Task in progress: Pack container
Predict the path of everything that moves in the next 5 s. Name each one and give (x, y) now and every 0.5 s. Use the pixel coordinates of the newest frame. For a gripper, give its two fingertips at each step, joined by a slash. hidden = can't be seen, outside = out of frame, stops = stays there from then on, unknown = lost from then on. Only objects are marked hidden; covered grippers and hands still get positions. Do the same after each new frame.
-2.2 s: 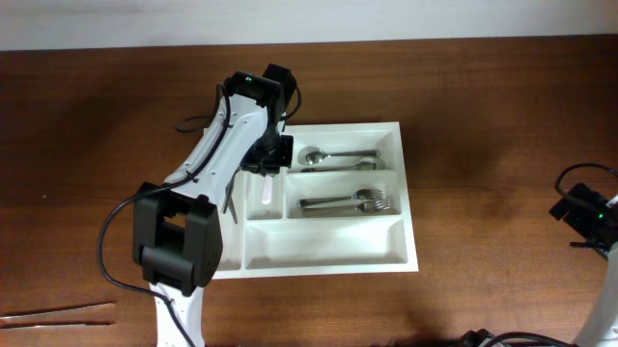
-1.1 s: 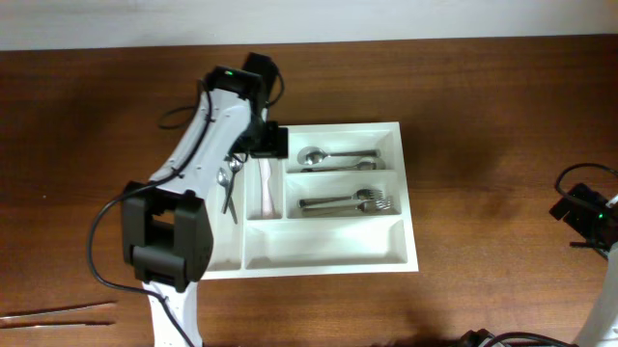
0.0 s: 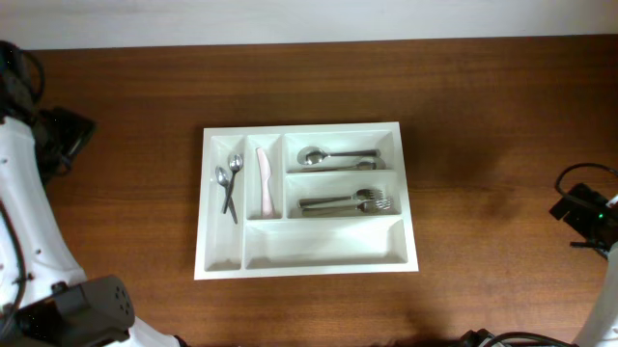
robot's left gripper: (51, 194)/(85, 145) (64, 234)/(88, 186) (29, 285)/(45, 232) (29, 336)/(29, 274) (16, 340)/(16, 284) (28, 339)/(31, 286) outside/(39, 301) outside/(46, 301) (39, 345)/(43, 299) (40, 340)/(46, 293) (41, 341)/(47, 293)

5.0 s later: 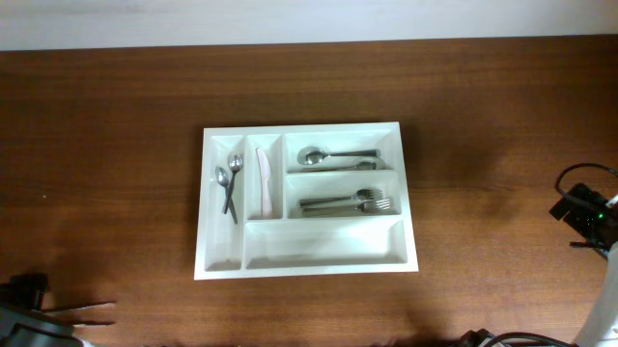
metal tongs: (56, 316) (56, 310) (57, 304) (77, 288) (179, 231) (280, 173) (297, 191) (315, 209) (326, 226) (338, 242) (331, 249)
robot's left gripper: (41, 341)/(47, 293) (45, 336)/(49, 300) (47, 321)/(48, 315) (34, 281)/(35, 275) (141, 109)/(148, 107) (287, 159)/(294, 162) (320, 188)/(325, 198) (323, 196)/(327, 207) (345, 226)/(347, 238) (345, 229)/(346, 244) (340, 226)/(342, 247)

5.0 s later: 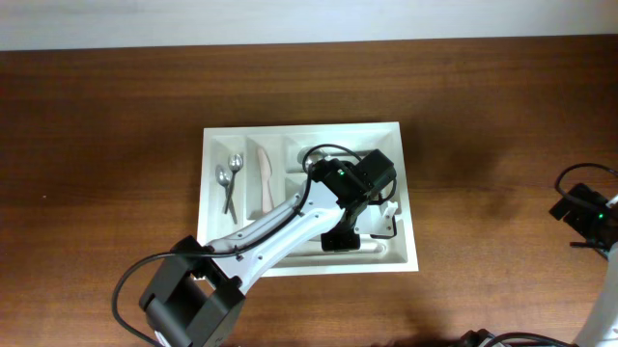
robot's left gripper: (340, 226)/(342, 247) (339, 214)/(341, 242) (358, 108)/(377, 158) (179, 49)/(239, 78) (54, 143)/(134, 148) (14, 273)/(113, 267) (62, 318)/(155, 323) (82, 314)/(173, 328) (108, 238)/(187, 255) (130, 196)/(202, 217) (124, 206)/(185, 204)

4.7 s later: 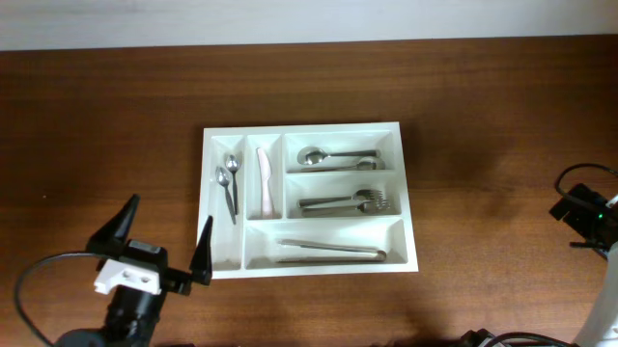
robot's left gripper: (139, 194)/(208, 215) (127, 211)/(185, 204) (138, 215)/(192, 209) (151, 222)/(201, 215) (155, 221)/(208, 219) stops
robot's right gripper: (565, 209)/(606, 245) (565, 209)/(606, 245) (564, 209)/(606, 245) (564, 209)/(606, 245) (565, 209)/(606, 245) (565, 209)/(606, 245) (565, 209)/(606, 245) (565, 209)/(606, 245) (565, 209)/(607, 245) (592, 130)/outside (506, 153)/(567, 161)

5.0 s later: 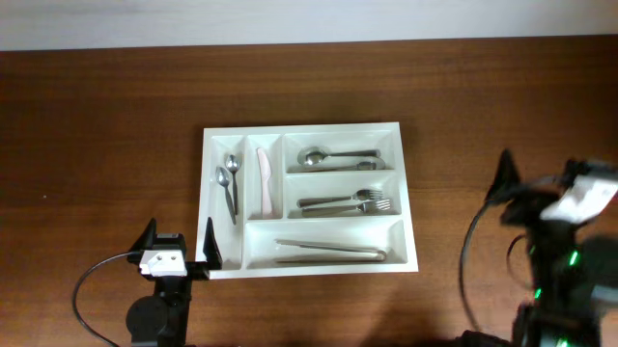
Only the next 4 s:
robot's right gripper: (506, 153)/(567, 161) (484, 200)/(551, 196) (486, 214)/(556, 207) (474, 214)/(541, 203) (462, 202)/(524, 194) (455, 198)/(512, 195) (446, 204)/(498, 204) (440, 210)/(491, 211) (440, 210)/(491, 211)

